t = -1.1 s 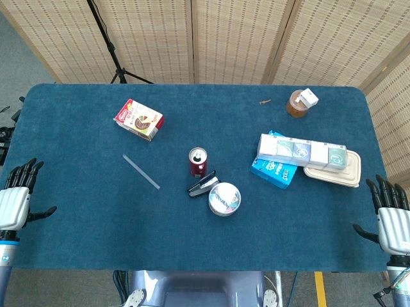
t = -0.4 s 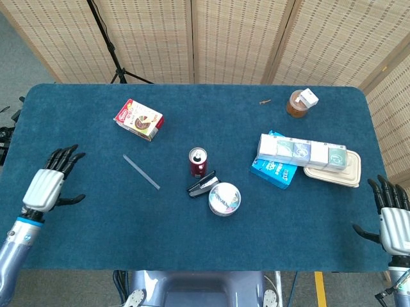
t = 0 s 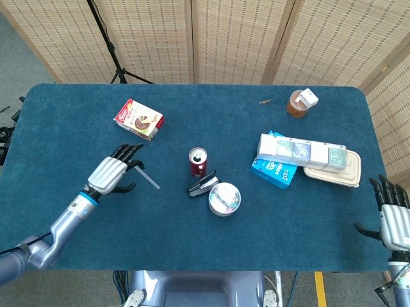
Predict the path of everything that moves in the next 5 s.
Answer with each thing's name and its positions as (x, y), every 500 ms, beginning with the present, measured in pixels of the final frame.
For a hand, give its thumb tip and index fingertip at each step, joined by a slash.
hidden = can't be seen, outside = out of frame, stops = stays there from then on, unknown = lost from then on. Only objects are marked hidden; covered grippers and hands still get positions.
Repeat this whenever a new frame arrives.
translucent plastic straw: (141, 171) (141, 171) (141, 171) (142, 171) (142, 169) (145, 170) (150, 174) (178, 159) (187, 150) (190, 150) (195, 150)
left robot hand: (136, 184)/(143, 168) (149, 182)/(154, 172) (153, 185)/(156, 179) (155, 185)/(157, 181) (156, 183)/(158, 180) (154, 183)/(157, 179) (152, 183)/(155, 179) (178, 166)/(182, 161) (187, 156)/(190, 152) (190, 156)/(193, 151) (195, 156)/(197, 151)

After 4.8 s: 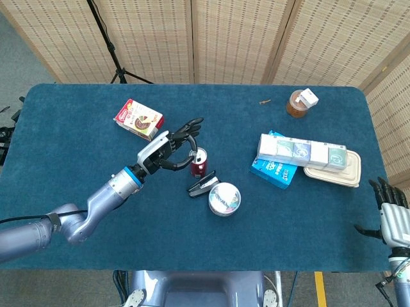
translucent plastic straw: (193, 151) (197, 150) (201, 150) (202, 149) (202, 150) (202, 152) (200, 153) (199, 156) stops
left robot hand: (193, 157)/(195, 152) (197, 155)/(199, 150) (200, 155)/(202, 151) (201, 154)/(203, 150) (201, 154)/(203, 149) (202, 154)/(204, 149) (200, 154)/(202, 149) (199, 154)/(202, 148) (195, 153)/(198, 138) (175, 150)/(172, 122) (112, 168)/(108, 134)

